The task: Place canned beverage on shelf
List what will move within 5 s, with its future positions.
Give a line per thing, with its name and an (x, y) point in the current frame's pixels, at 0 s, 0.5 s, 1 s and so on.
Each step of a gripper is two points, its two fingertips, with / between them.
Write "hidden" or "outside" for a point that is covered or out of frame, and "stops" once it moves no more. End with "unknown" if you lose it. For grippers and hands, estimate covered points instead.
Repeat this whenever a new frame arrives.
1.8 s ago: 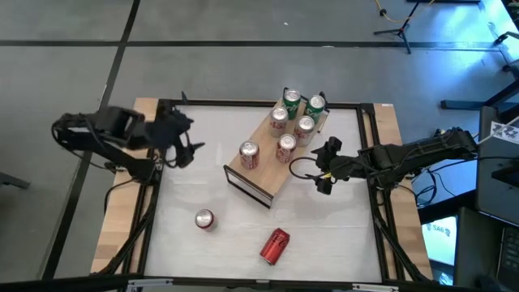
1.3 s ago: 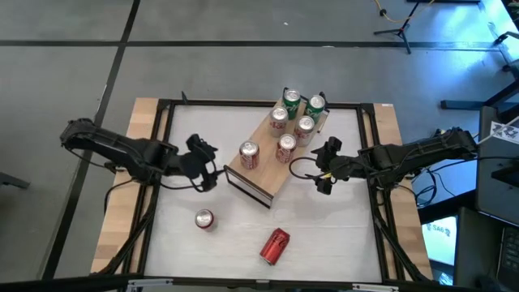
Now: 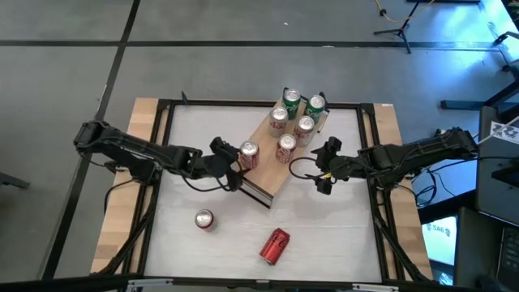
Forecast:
silver and red soda can: (250, 155) (250, 151) (250, 148) (251, 148) (254, 141) (258, 138) (262, 136) stops
robot's left gripper: (241, 150)/(250, 168) (247, 143)/(256, 161) (251, 139)/(260, 157) (253, 141)/(260, 156) (257, 134)/(263, 148) (263, 126)/(269, 140) (267, 128)/(272, 141) (267, 128)/(273, 144) stops

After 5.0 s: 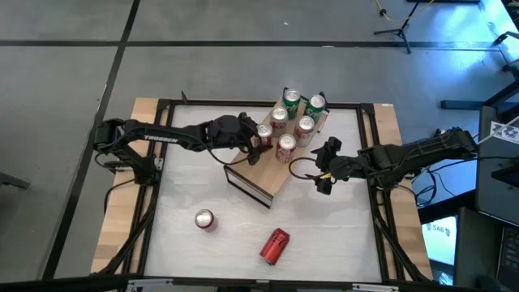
robot's left gripper: (267, 129)/(273, 146) (267, 129)/(273, 148) (259, 126)/(265, 145) (243, 136)/(246, 157) (238, 162)/(239, 182) (225, 195)/(219, 217) (208, 207)/(201, 229) (206, 207)/(199, 229) (206, 205)/(198, 227) (209, 211)/(201, 232) (209, 211)/(202, 232)

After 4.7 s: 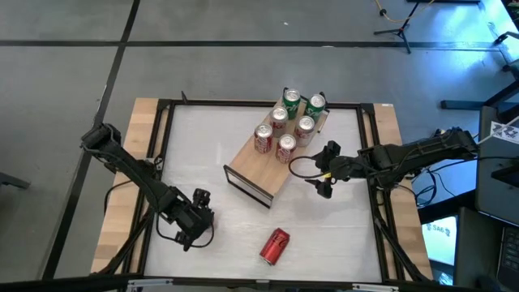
red soda can: (206, 221) hidden hidden hidden (216, 209) hidden hidden hidden (210, 145) stops
robot's left gripper: (209, 211)/(201, 232) (210, 211)/(203, 232) (209, 211)/(205, 229) (211, 206)/(211, 222) (212, 199)/(219, 211) (196, 184)/(209, 191) (194, 168)/(208, 171) (197, 148)/(211, 149) (202, 146)/(216, 145) stops

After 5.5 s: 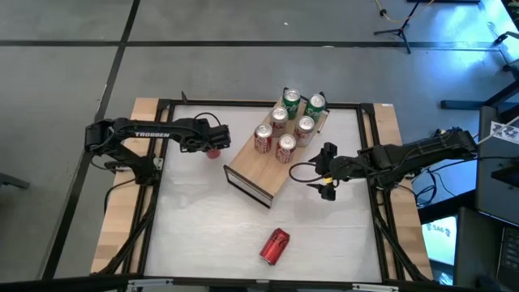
robot's left gripper: (202, 145)/(218, 143) (202, 144)/(219, 143) (201, 146)/(220, 144) (204, 143)/(223, 142) (205, 140)/(224, 141) (205, 138)/(224, 139) (206, 129)/(224, 134) (211, 125)/(222, 142) (217, 128)/(219, 148) (214, 126)/(213, 145) (214, 129)/(212, 149)

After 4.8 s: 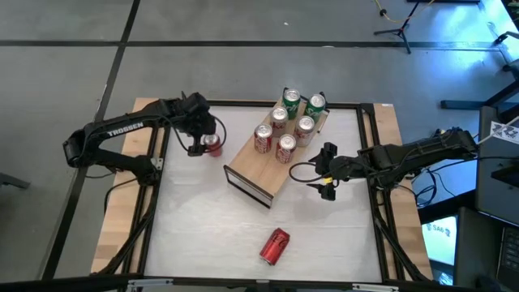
robot's left gripper: (214, 129)/(212, 149) (214, 131)/(210, 150) (214, 131)/(210, 151) (213, 130)/(210, 149) (215, 133)/(211, 151) (213, 131)/(210, 149) (214, 132)/(211, 150) (213, 132)/(212, 149) (212, 134)/(213, 147) (203, 129)/(213, 137) (202, 129)/(213, 137)

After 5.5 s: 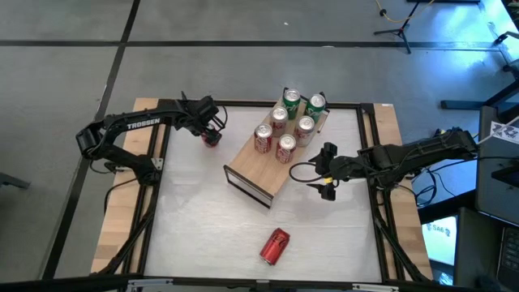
red soda can: (209, 136) (209, 136) (209, 136) (210, 136) (211, 137) (212, 137) (211, 138) (212, 139) (212, 138) (213, 135) (221, 128)
robot's left gripper: (202, 129)/(214, 137) (202, 129)/(214, 137) (202, 129)/(215, 140) (204, 126)/(213, 142) (209, 124)/(213, 141) (210, 123)/(213, 141) (211, 125)/(213, 142) (212, 129)/(213, 142) (214, 132)/(216, 145) (212, 123)/(213, 136) (220, 113)/(221, 129)

